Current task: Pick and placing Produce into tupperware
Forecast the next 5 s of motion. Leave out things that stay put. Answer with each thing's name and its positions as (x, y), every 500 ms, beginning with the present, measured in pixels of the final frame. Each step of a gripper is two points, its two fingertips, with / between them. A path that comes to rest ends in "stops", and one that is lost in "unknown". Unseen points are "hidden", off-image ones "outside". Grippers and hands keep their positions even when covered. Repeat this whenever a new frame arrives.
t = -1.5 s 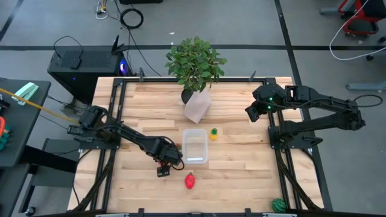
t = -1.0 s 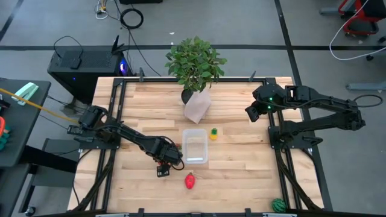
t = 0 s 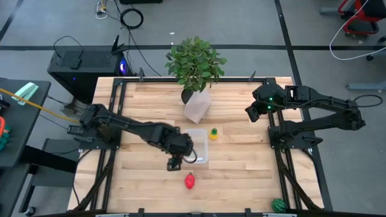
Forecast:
robot's left gripper: (181, 145)/(181, 158) (196, 139)/(197, 151) (193, 147)/(193, 159) (193, 148)/(193, 160) (193, 148)/(193, 160) (192, 147)/(191, 160) (191, 147)/(191, 159) (192, 147)/(191, 159) (192, 146)/(192, 161) (192, 146)/(192, 161) (196, 153)/(196, 155)

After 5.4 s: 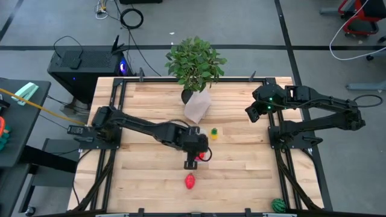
robot's left gripper: (201, 151)/(201, 151) (206, 121)/(206, 121) (173, 114)/(173, 114) (162, 123)/(162, 123) (157, 121)/(156, 122) (156, 115)/(156, 116) (155, 111)/(155, 112) stops
robot's right gripper: (245, 110)/(246, 110) (245, 110)/(246, 109) (245, 111)/(246, 110) (244, 108)/(246, 107) (252, 120)/(253, 119) (254, 125)/(255, 124) (254, 110)/(255, 108) (254, 104)/(263, 101) (250, 108)/(262, 104) (252, 112)/(265, 110) (252, 109)/(265, 110)

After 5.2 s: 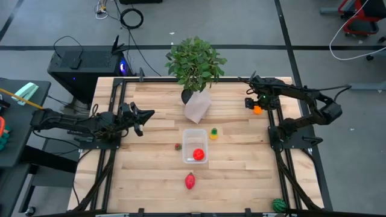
orange fruit: (258, 109) (258, 109) (258, 109) (258, 104) (243, 99) (221, 111) (199, 125) (190, 132) (192, 139) (194, 139) (196, 139)
robot's right gripper: (252, 109)/(264, 110) (251, 109)/(263, 110) (252, 109)/(261, 110) (251, 104)/(260, 104) (246, 95)/(252, 94) (214, 117)/(215, 111) (195, 131)/(195, 122) (185, 140)/(186, 130) (194, 147)/(196, 137) stops

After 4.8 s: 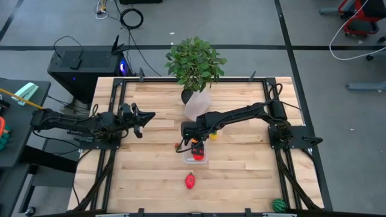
robot's right gripper: (195, 147)/(196, 137) (196, 148)/(198, 137) (197, 146)/(199, 135) (212, 140)/(215, 128) (226, 158)/(228, 146) (240, 180)/(245, 168) (254, 198)/(260, 187) (262, 202)/(269, 192) (270, 205)/(277, 195) (274, 209)/(282, 199) (274, 211)/(282, 201)

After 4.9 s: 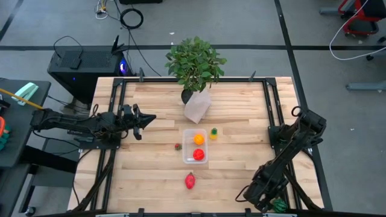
green toy watermelon: (279, 206) (280, 206) (280, 206) (280, 206) (278, 206) (276, 206) (263, 199) (233, 171) (203, 144) (192, 144) hidden
robot's right gripper: (275, 211)/(283, 201) (274, 211)/(281, 201) (280, 214)/(287, 203) (278, 214)/(285, 203) (275, 215)/(283, 203) (275, 214)/(282, 204) (267, 207)/(275, 198) (227, 175)/(236, 171) (194, 142)/(200, 134) (192, 151)/(195, 140) (193, 151)/(195, 140)

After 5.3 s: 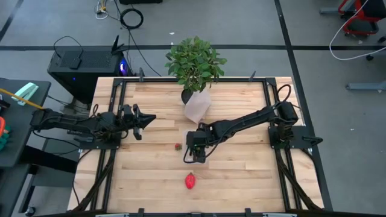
green toy watermelon: hidden hidden (198, 140) (195, 142) (192, 144) stops
robot's right gripper: (193, 151)/(195, 140) (200, 148)/(200, 136) (199, 145)/(200, 133) (196, 148)/(197, 136) (194, 150)/(194, 138) (195, 150)/(196, 137) (195, 150)/(196, 137) (200, 143)/(202, 130) (191, 137)/(196, 128) (221, 129)/(226, 124) (229, 125)/(233, 119)

